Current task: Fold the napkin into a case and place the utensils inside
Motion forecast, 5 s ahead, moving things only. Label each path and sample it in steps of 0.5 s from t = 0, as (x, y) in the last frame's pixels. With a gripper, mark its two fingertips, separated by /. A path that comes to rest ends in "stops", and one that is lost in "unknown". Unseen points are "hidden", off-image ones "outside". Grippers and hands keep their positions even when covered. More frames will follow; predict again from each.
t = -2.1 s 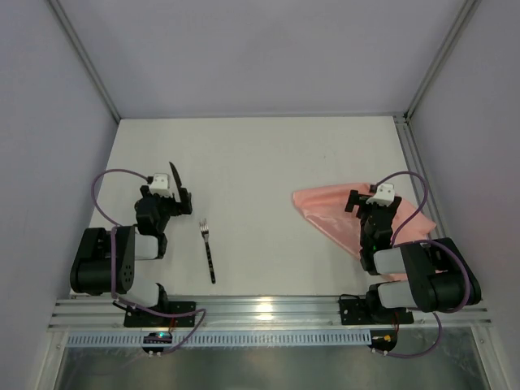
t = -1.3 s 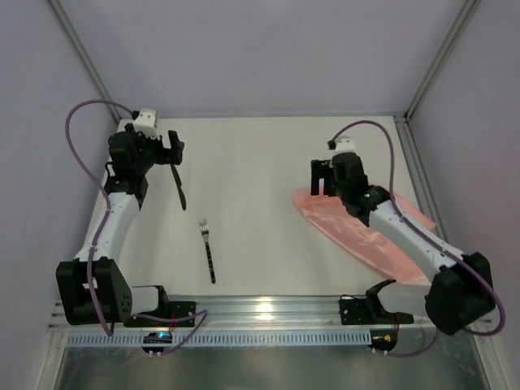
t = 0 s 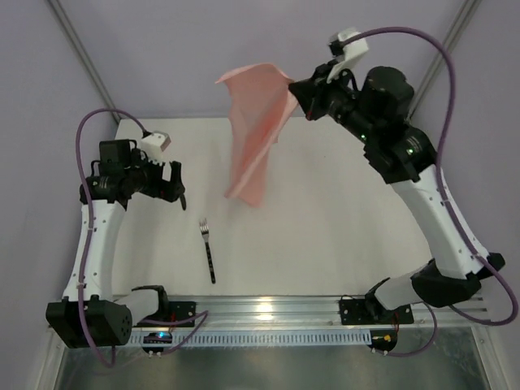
pink napkin: (256, 126) (242, 173) (275, 194) (297, 183) (297, 183) (301, 185) (301, 194) (274, 222) (269, 211) (278, 205) (278, 205)
robot's left gripper: (159, 180)/(184, 190) (167, 179)/(190, 189) (177, 201)/(196, 211) (211, 201)/(226, 220) (227, 211)/(236, 233) (237, 220)/(237, 220) (189, 175)/(189, 175) (201, 175)/(201, 175) (234, 149)/(251, 159) (212, 195)/(222, 211) (229, 220)/(233, 240)
robot's right gripper: (289, 86)/(289, 86) (314, 176)/(314, 176) (340, 178)/(340, 178) (356, 152)/(356, 152) (354, 161)/(354, 161) (360, 159)/(360, 159) (400, 162)/(400, 162) (342, 216)/(342, 216) (333, 192)/(342, 200) (346, 173)/(360, 181) (343, 193)/(356, 200)

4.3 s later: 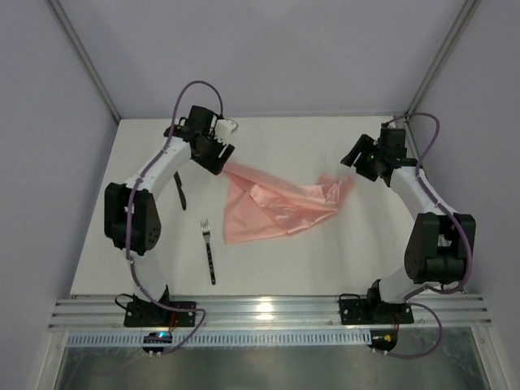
pink napkin: (278, 205) (278, 205) (278, 205) (278, 205) (285, 201) (286, 204) (286, 206) (285, 205) (284, 205) (284, 202) (283, 180)
robot's left gripper: (208, 161)/(223, 172) (223, 225)/(227, 246) (234, 231)/(234, 231) (234, 229)/(234, 229) (216, 213)/(216, 213) (215, 216)/(215, 216) (217, 221)/(217, 221) (216, 220)/(216, 220) (215, 220)/(215, 220) (209, 213)/(209, 213) (166, 167)/(166, 167)
robot's right gripper: (342, 163)/(356, 171) (343, 193)/(356, 200) (344, 192)/(357, 198) (331, 211)/(333, 212) (335, 194)/(335, 194) (310, 165)/(321, 170) (331, 178)/(348, 184) (332, 222)/(348, 229) (329, 213)/(345, 219) (336, 214)/(336, 214) (367, 180)/(367, 180)

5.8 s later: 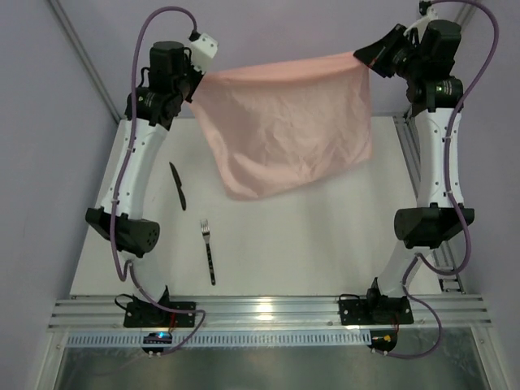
pink napkin: (284, 124) (285, 119) (287, 172) (291, 193) (293, 195) stops
robot's left gripper: (186, 80)/(186, 80) (193, 126)/(193, 126) (207, 224)/(207, 224) (211, 226)/(215, 237) (225, 238)/(227, 248) (220, 245)/(220, 254) (216, 248)/(216, 257) (219, 249)/(219, 249) (219, 239)/(219, 239) (215, 233)/(215, 233) (212, 229)/(212, 229)
robot's right gripper: (356, 54)/(356, 54) (359, 125)/(359, 125) (343, 220)/(343, 220) (346, 224)/(346, 224) (355, 223)/(355, 223) (354, 213)/(363, 222) (362, 216)/(374, 225) (359, 229)/(371, 239) (359, 236)/(367, 244) (359, 243)/(368, 254) (360, 246)/(360, 246)

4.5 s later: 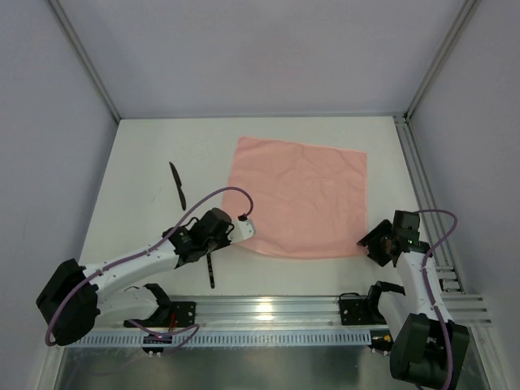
pink napkin: (297, 199) (296, 198) (295, 190) (294, 183) (296, 182) (296, 182) (296, 182) (296, 181) (291, 194) (287, 203) (286, 203)
robot's left gripper: (215, 233)/(215, 233) (212, 229)/(212, 229) (214, 185)/(214, 185) (231, 161)/(231, 161) (232, 155)/(232, 155) (229, 146)/(240, 160) (219, 160)/(228, 172) (228, 187)/(231, 197) (220, 211)/(220, 211) (206, 200)/(211, 212) (207, 182)/(213, 192)
robot's right gripper: (359, 243)/(368, 254) (360, 246)/(360, 246) (372, 198)/(372, 198) (360, 192)/(360, 192) (363, 184)/(363, 184) (362, 177)/(367, 185) (376, 170)/(386, 178) (362, 209)/(368, 214) (364, 223)/(364, 223) (367, 217)/(373, 222) (350, 218)/(355, 221)

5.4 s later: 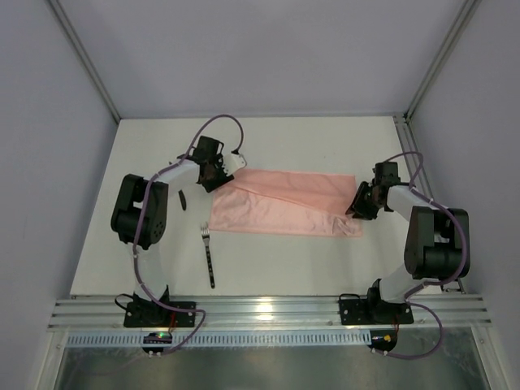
pink napkin: (285, 202) (285, 202) (284, 201) (284, 199) (283, 197) stops
robot's left gripper: (210, 176)/(215, 187) (215, 180)/(215, 181) (215, 179)/(215, 179) (217, 167)/(217, 167) (217, 169)/(217, 170) (217, 169)/(217, 170) (217, 169)/(218, 170) (217, 169)/(217, 169) (217, 165)/(217, 165) (218, 157)/(219, 158) (208, 152)/(218, 162)
robot's right gripper: (347, 213)/(353, 216) (349, 211)/(349, 211) (347, 203)/(347, 203) (351, 179)/(351, 179) (353, 173)/(354, 174) (351, 169)/(355, 171) (346, 170)/(351, 172) (347, 174)/(347, 174) (356, 164)/(356, 164) (354, 175)/(354, 175) (358, 167)/(369, 173)

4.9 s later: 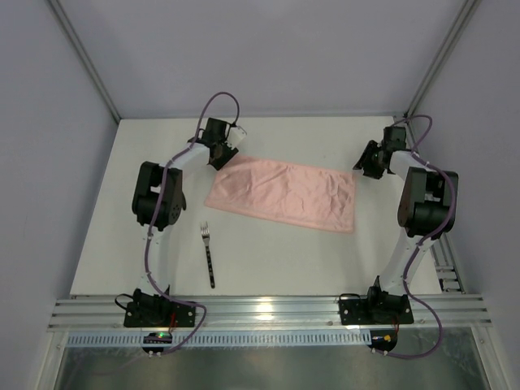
robot's left gripper: (209, 154)/(219, 164) (210, 166)/(215, 170) (210, 196)/(213, 199) (208, 198)/(211, 201) (223, 192)/(224, 193) (228, 210)/(229, 210) (224, 210)/(224, 210) (222, 212)/(222, 213) stops
robot's right gripper: (354, 169)/(363, 174) (327, 179)/(329, 179) (304, 218)/(304, 218) (322, 224)/(322, 224) (305, 204)/(305, 204) (272, 221)/(272, 221) (303, 228)/(303, 228) (306, 207)/(306, 207) (332, 229)/(332, 229) (343, 223)/(351, 233) (342, 222)/(347, 230)

